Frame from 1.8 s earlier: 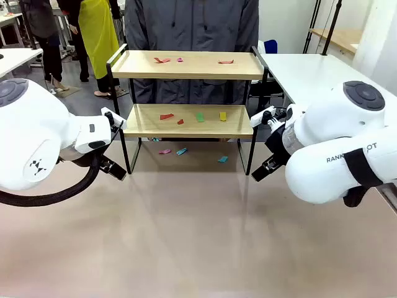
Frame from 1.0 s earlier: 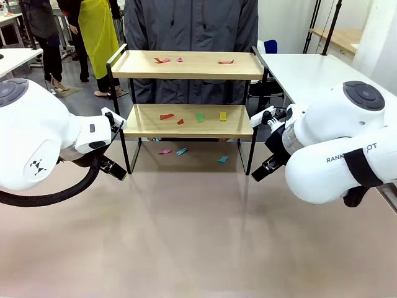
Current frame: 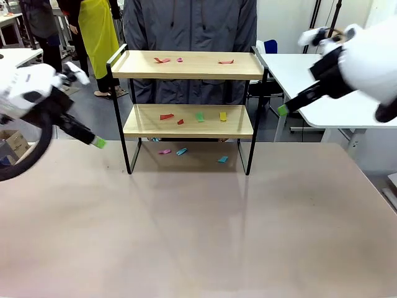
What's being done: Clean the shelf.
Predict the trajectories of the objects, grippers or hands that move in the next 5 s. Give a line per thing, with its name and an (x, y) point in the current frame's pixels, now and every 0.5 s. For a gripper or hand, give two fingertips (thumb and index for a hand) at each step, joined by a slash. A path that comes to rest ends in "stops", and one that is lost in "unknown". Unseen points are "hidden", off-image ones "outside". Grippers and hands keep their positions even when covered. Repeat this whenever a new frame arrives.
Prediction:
turquoise microfiber duster: (153, 127) (153, 127) (153, 127) (153, 127) (153, 127) (153, 127) (153, 127) (152, 123) (146, 103) (127, 93) (108, 83)
human hand: outside outside outside outside outside outside outside outside (145, 110)/(139, 116) (123, 96)/(116, 101) (101, 81)/(93, 87)
robot's left gripper: (101, 145)/(89, 132) (61, 132)/(63, 117) (68, 138)/(71, 124) (60, 135)/(64, 122) (52, 132)/(60, 114) (41, 127)/(53, 109) (36, 122)/(49, 104) stops
robot's right gripper: (304, 100)/(284, 110) (336, 110)/(327, 122) (333, 118)/(327, 129) (338, 120)/(332, 130) (342, 122)/(339, 131) (347, 115)/(347, 123) (352, 108)/(352, 116) stops

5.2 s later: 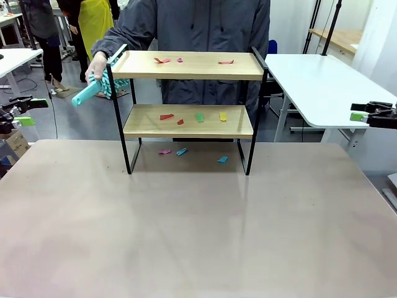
turquoise microfiber duster: (105, 81) (104, 81) (103, 80) (99, 76) (97, 78) (97, 78) (97, 78) (96, 78) (96, 78) stops
human hand: (98, 78)/(89, 84) (99, 78)/(90, 85) (99, 77)/(89, 84) (91, 76)/(82, 84) (87, 78)/(79, 86) (87, 78)/(79, 87) (87, 78)/(79, 87) (86, 78)/(79, 87) (86, 78)/(79, 87) (85, 78)/(78, 87) (82, 77)/(76, 87)
robot's left gripper: (36, 122)/(49, 105) (36, 122)/(49, 105) (23, 91)/(31, 79) (34, 66)/(28, 59) (66, 80)/(50, 75) (63, 75)/(45, 69) (85, 84)/(60, 76) (88, 97)/(61, 91) (85, 104)/(76, 103) (82, 103)/(73, 102) (76, 102)/(72, 101)

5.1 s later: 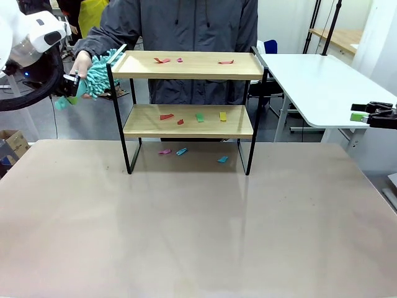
turquoise microfiber duster: (92, 79) (93, 83) (93, 82) (88, 81) (59, 87) (38, 117) (35, 153) (41, 171) stops
human hand: (82, 77)/(76, 87) (82, 72)/(71, 76) outside outside outside outside outside outside outside (223, 96)/(219, 106) (224, 99)/(219, 109)
robot's left gripper: (76, 102)/(72, 101) (78, 105)/(73, 104) (76, 104)/(72, 104) (71, 102)/(67, 101) (12, 98)/(9, 96) outside outside outside stops

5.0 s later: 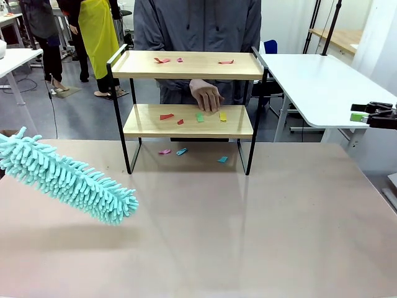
turquoise microfiber duster: (41, 171) (58, 161) (76, 152) (133, 125) (152, 121) (166, 120) (192, 114) (220, 105) (234, 100) (238, 105) (236, 112)
human hand: (224, 99)/(219, 109) (223, 100)/(219, 109) (223, 100)/(218, 110) (208, 87)/(203, 94) outside outside outside outside outside outside outside
robot's left gripper: outside outside outside (54, 108)/(56, 105) (83, 112)/(83, 110) (98, 116)/(97, 114) (146, 120)/(142, 119) (199, 118)/(193, 117) (224, 116)/(219, 116) (232, 132)/(227, 131) (236, 146)/(231, 146)

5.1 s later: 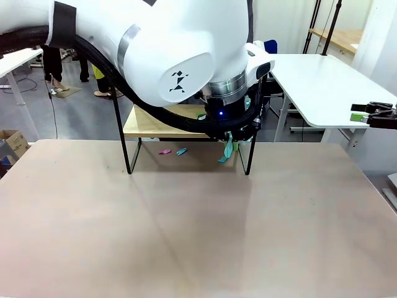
turquoise microfiber duster: (236, 114) (229, 117) (213, 120) (183, 121) (148, 121) (135, 107) (148, 102) (162, 105) (178, 119) (166, 135) (135, 151)
long red paper scrap: hidden (166, 116) (166, 116) hidden hidden (135, 162) stops
small red paper scrap: hidden (181, 122) hidden hidden hidden (142, 169) stops
green paper scrap: (200, 117) hidden hidden hidden hidden (115, 156) stops
robot's left gripper: (236, 147)/(231, 146) (229, 151)/(224, 150) (211, 157)/(206, 157) (183, 157)/(178, 157) (139, 158)/(134, 157) (115, 144)/(109, 142) (127, 142)/(122, 140) (147, 126)/(142, 125) (150, 139)/(147, 137) (94, 147)/(94, 144) (28, 149)/(31, 146)

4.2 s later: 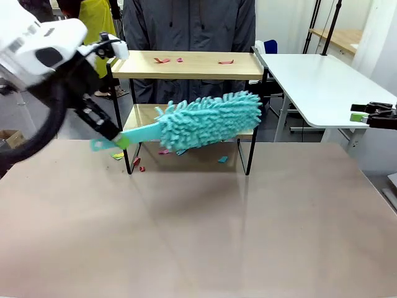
turquoise microfiber duster: (185, 125) (154, 141) (123, 158) (92, 174) (92, 174) (92, 174) (92, 174) (92, 174) (92, 174) (104, 166) (159, 100)
human hand: outside outside outside outside outside (171, 104)/(166, 109) (184, 35)/(182, 43) (184, 37)/(179, 50) (185, 40)/(178, 53) stops
robot's left gripper: (131, 144)/(129, 142) (68, 154)/(69, 151) (16, 144)/(19, 140) (16, 139)/(19, 135) (16, 139)/(19, 135) (16, 139)/(19, 135) (16, 139)/(19, 135) (16, 139)/(19, 135) (16, 139)/(19, 135) (21, 138)/(24, 134) (72, 99)/(73, 96)

